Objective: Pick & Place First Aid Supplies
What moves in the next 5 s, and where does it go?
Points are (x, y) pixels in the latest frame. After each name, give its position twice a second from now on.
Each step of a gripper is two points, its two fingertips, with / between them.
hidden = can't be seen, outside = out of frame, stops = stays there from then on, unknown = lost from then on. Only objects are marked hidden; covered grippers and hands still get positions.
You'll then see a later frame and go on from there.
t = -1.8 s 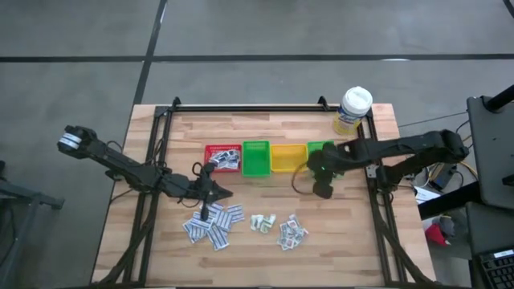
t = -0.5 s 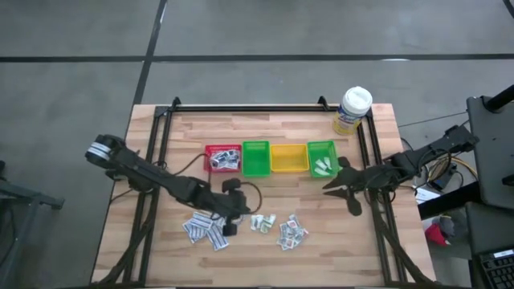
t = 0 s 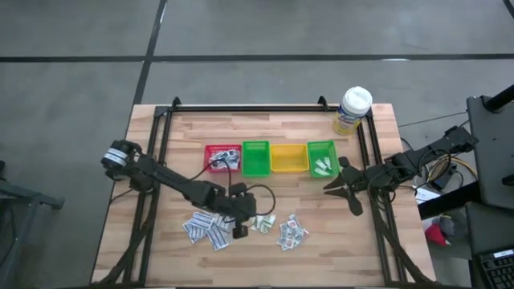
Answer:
robot's left gripper: (255, 215)/(255, 216) (256, 214)/(258, 222) (254, 213)/(258, 222) (252, 209)/(257, 216) (249, 209)/(253, 217) (249, 205)/(253, 214) (249, 195)/(253, 203) (249, 189)/(253, 197) (254, 200)/(257, 209) stops

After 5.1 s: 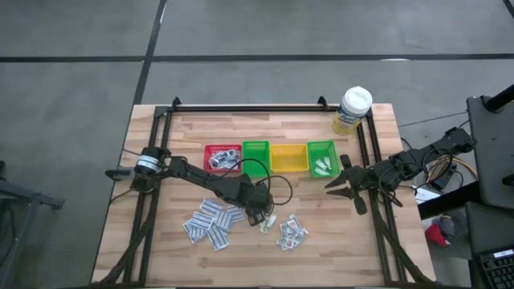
robot's left gripper: (253, 197)/(257, 206) (248, 197)/(252, 206) (245, 198)/(248, 207) (241, 192)/(244, 201) (246, 197)/(249, 206) (248, 197)/(252, 206) (241, 198)/(245, 207) (247, 198)/(251, 207) (249, 193)/(253, 202) (247, 196)/(251, 205) (247, 197)/(251, 206)

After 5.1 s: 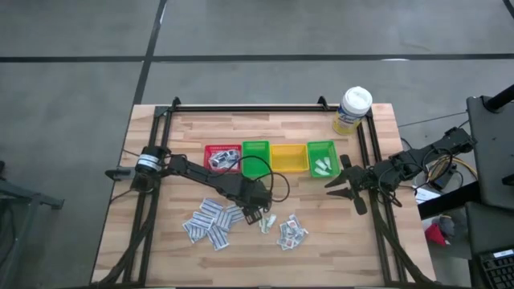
robot's left gripper: (247, 197)/(251, 206) (247, 198)/(250, 207) (247, 196)/(251, 212) (249, 192)/(252, 208) (250, 194)/(251, 210) (251, 196)/(251, 211) (250, 198)/(251, 212) (250, 203)/(251, 217) (253, 204)/(253, 216) (253, 204)/(253, 214) (253, 206)/(253, 212)

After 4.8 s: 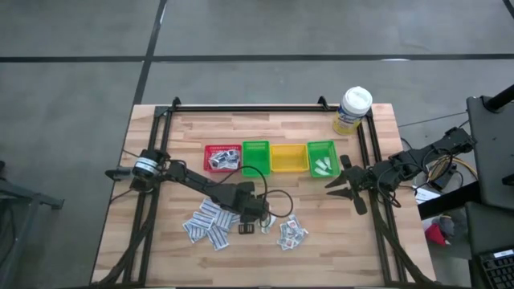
small white-green packet: hidden hidden hidden (278, 201) (286, 200) (288, 200) (288, 201) (288, 201) (287, 199) (287, 195) hidden
robot's left gripper: (253, 205)/(253, 212) (253, 208)/(253, 212) (250, 210)/(250, 210) (261, 200)/(261, 200) (286, 197)/(286, 197) (286, 199)/(286, 199) (287, 200)/(287, 200) (286, 201)/(286, 201) (285, 200)/(285, 200) (282, 197)/(281, 204) (268, 195)/(268, 202)
robot's right gripper: (327, 193)/(325, 189) (327, 193)/(325, 188) (327, 193)/(325, 189) (327, 193)/(325, 189) (319, 199)/(317, 193) (304, 200)/(302, 188) (289, 204)/(287, 192) (287, 201)/(287, 196) (288, 198)/(288, 198) (292, 193)/(292, 193) (304, 171)/(304, 171)

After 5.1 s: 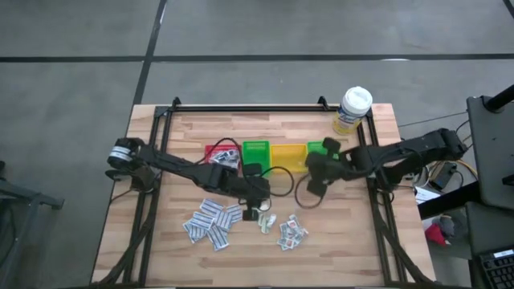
robot's left gripper: (267, 192)/(266, 199) (263, 186)/(263, 192) (263, 185)/(264, 192) (263, 189)/(263, 196) (262, 189)/(263, 196) (257, 195)/(257, 202) (258, 205)/(257, 212) (259, 210)/(258, 217) (258, 208)/(258, 214) (258, 210)/(258, 212) (258, 210)/(258, 210)
robot's right gripper: (309, 165)/(309, 165) (322, 154)/(322, 154) (324, 158)/(324, 158) (323, 161)/(323, 161) (323, 162)/(326, 159) (327, 165)/(330, 161) (327, 169)/(328, 166) stops

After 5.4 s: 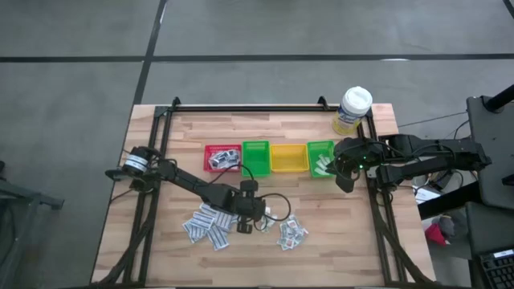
small white-green packet: (264, 211) (264, 212) (264, 212) (264, 212) (267, 210) (284, 202) (295, 196) (292, 196) stops
robot's left gripper: (258, 208)/(258, 208) (257, 209)/(257, 210) (258, 208)/(257, 212) (259, 208)/(258, 210) (261, 208)/(261, 208) (279, 202)/(279, 202) (288, 196)/(288, 196) stops
robot's right gripper: (326, 172)/(327, 168) (326, 171)/(327, 168) (326, 172)/(327, 168) (326, 171)/(327, 169) (326, 172)/(327, 168) (322, 182)/(321, 179) (309, 192)/(307, 187) (302, 196)/(300, 187) (298, 196)/(295, 187) (297, 195)/(295, 187) (295, 192)/(293, 185)

